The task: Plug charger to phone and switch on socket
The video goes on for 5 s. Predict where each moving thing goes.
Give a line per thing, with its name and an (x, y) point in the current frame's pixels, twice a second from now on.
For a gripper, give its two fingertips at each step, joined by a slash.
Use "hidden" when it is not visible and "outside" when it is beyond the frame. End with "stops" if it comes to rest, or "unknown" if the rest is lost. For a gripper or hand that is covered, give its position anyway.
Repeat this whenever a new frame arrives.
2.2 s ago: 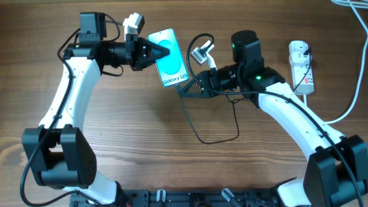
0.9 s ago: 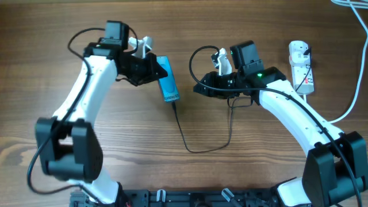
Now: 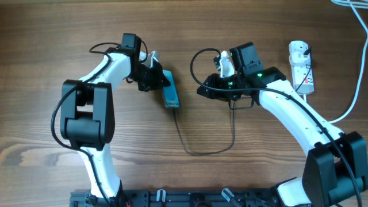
robot's left gripper: (169, 85)/(170, 85) (165, 88)/(170, 85) (161, 90)/(169, 86) (129, 51)/(157, 49) stops
robot's right gripper: (199, 92)/(206, 93) (200, 93)/(207, 94) (205, 97)/(211, 98) (274, 85)/(282, 89) (354, 63)/(354, 63) (334, 68)/(334, 69) (318, 67)/(318, 67) (310, 65)/(310, 65) stops

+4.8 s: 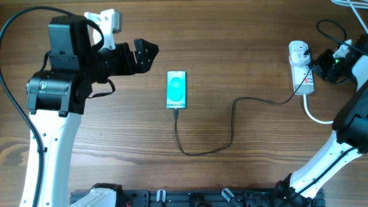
robot's right gripper: (309, 66)/(309, 66) (308, 66)/(308, 66) (311, 76)/(311, 76) (317, 52)/(317, 52) (276, 100)/(308, 101) (279, 94)/(312, 98) (278, 101)/(315, 97) (279, 100)/(317, 94) (277, 102)/(314, 96) (264, 105)/(295, 101) (261, 107)/(292, 104)

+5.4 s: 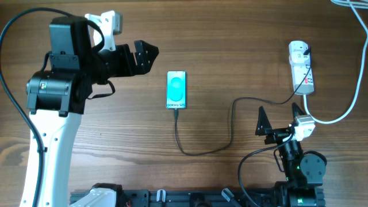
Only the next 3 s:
robot's left gripper: (129, 54)/(157, 51) (120, 60)/(150, 58) (116, 90)/(147, 99) (112, 104)/(142, 112) stops

